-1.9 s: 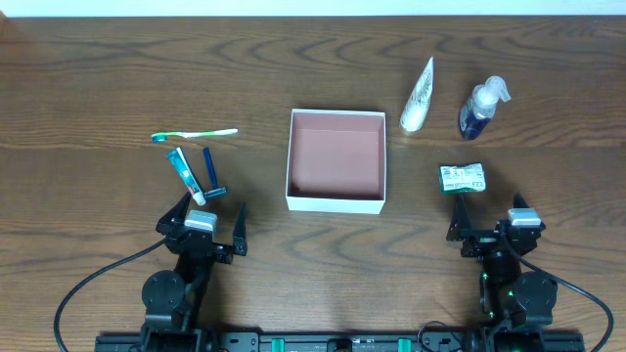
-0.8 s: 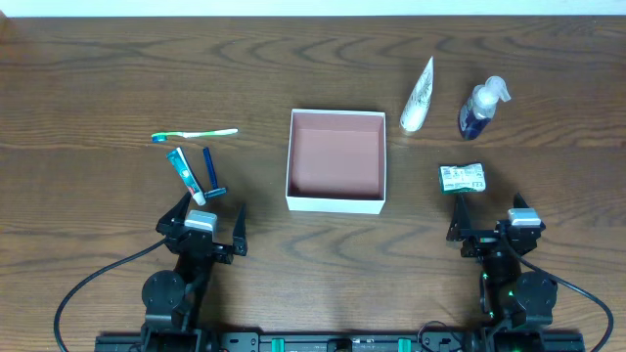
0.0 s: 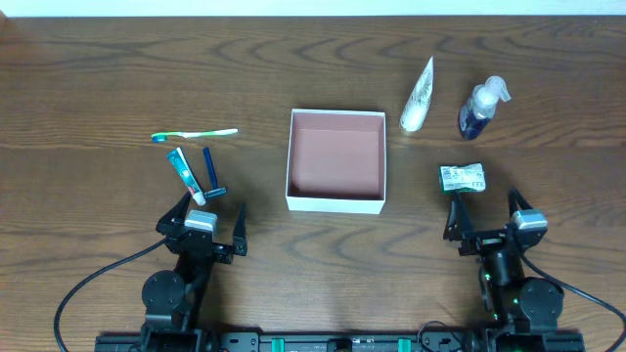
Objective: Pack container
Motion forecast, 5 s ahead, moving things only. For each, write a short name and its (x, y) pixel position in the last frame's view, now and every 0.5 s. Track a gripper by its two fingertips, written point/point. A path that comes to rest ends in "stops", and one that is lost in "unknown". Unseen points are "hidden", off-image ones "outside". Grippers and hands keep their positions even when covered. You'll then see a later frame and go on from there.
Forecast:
white cream tube: (418, 100) (418, 100) (418, 100) (418, 100) (418, 100) (419, 99) (421, 97) (428, 88) (379, 99) (327, 116) (315, 119)
robot's right gripper: (457, 192)/(508, 188) (458, 121)/(512, 114) (415, 78)/(453, 76) (405, 85)/(446, 83) (411, 79)/(448, 82) (415, 78)/(437, 81) (430, 79)/(430, 79) (461, 65)/(461, 65) (402, 79)/(402, 79) (331, 94)/(331, 94) (323, 96)/(323, 96)

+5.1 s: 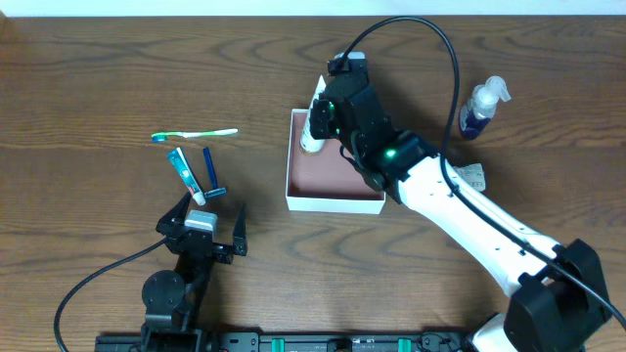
robot's right gripper: (322, 95)/(322, 95) (321, 88)/(321, 88) (320, 92)/(320, 92) (301, 90)/(329, 89) (293, 98)/(315, 97) (300, 100)/(308, 100) (307, 101)/(308, 101) (309, 99)/(313, 100) (283, 87)/(321, 97) (400, 107)/(460, 123) (441, 144)/(486, 173)

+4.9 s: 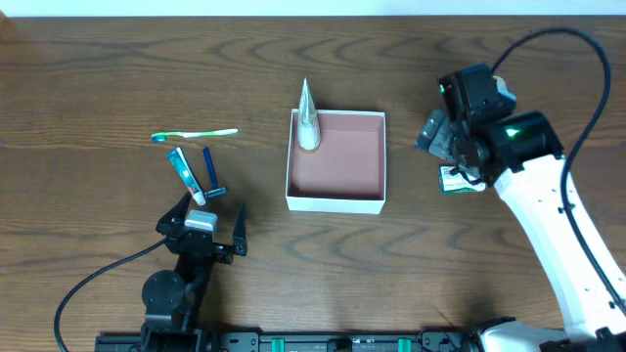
green and white soap packet: (462, 178) (462, 178) (460, 177) (458, 177) (454, 177) (443, 165) (426, 147) (365, 152) (332, 158) (323, 160) (316, 162)
robot's right gripper: (436, 137)/(484, 164) (453, 158)/(488, 192) (446, 155)/(477, 188) (450, 166)/(475, 192) (454, 174)/(466, 183) (431, 167)/(444, 174) (430, 143)/(443, 148) (352, 155)/(366, 156) (324, 159)/(337, 161) (316, 162)/(329, 164) (309, 161)/(321, 162)

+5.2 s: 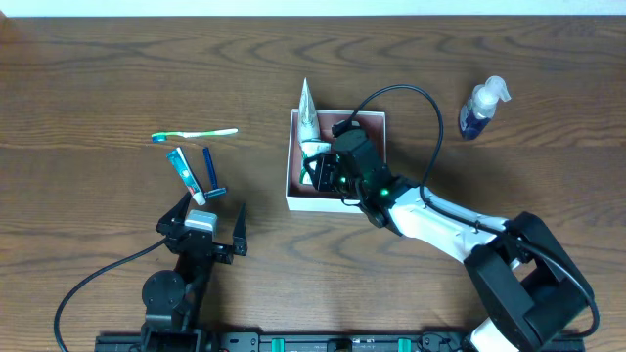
robot's right gripper: (309, 163)/(321, 165) (303, 159)/(315, 160) (301, 164)/(313, 165) (300, 164)/(313, 165) (298, 164)/(315, 165) (298, 163)/(314, 165) (343, 144)/(368, 148) (477, 119)/(516, 137) (488, 85)/(539, 96) (491, 82)/(541, 89) (477, 87)/(521, 90)

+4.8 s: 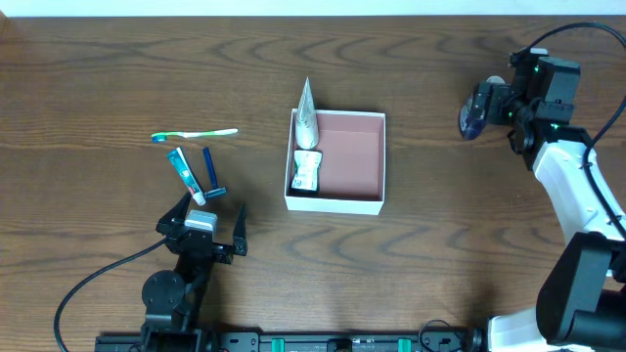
blue pump bottle: (481, 109) (481, 109) (481, 109) (482, 107) (475, 105) (461, 94) (425, 90) (364, 117) (355, 128) (342, 136) (335, 139)
robot's right gripper: (477, 89)/(524, 94) (480, 87)/(512, 88) (485, 84)/(508, 84) (487, 85)/(497, 85) (482, 83)/(493, 84) (473, 71)/(483, 72) (442, 62)/(451, 63) (373, 92)/(383, 92) (353, 104)/(364, 105) (337, 110)/(348, 111) (332, 113)/(342, 114)

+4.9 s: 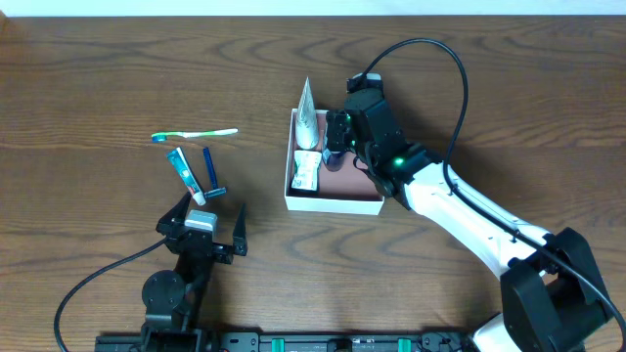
robot's left gripper: (195, 187)/(247, 202) (195, 187)/(247, 202) (195, 187)/(247, 202) (195, 187)/(247, 202) (195, 187)/(247, 202) (195, 187)/(247, 202) (195, 187)/(247, 202) (192, 183)/(246, 198) (169, 171)/(228, 179) (192, 127)/(245, 134) (176, 164)/(218, 145)
robot's right gripper: (332, 114)/(343, 114) (333, 111)/(343, 112) (331, 109)/(341, 111) (324, 110)/(340, 112) (316, 105)/(341, 107) (339, 88)/(370, 93) (471, 92)/(516, 123) (493, 122)/(528, 158) (482, 128)/(517, 163) stops

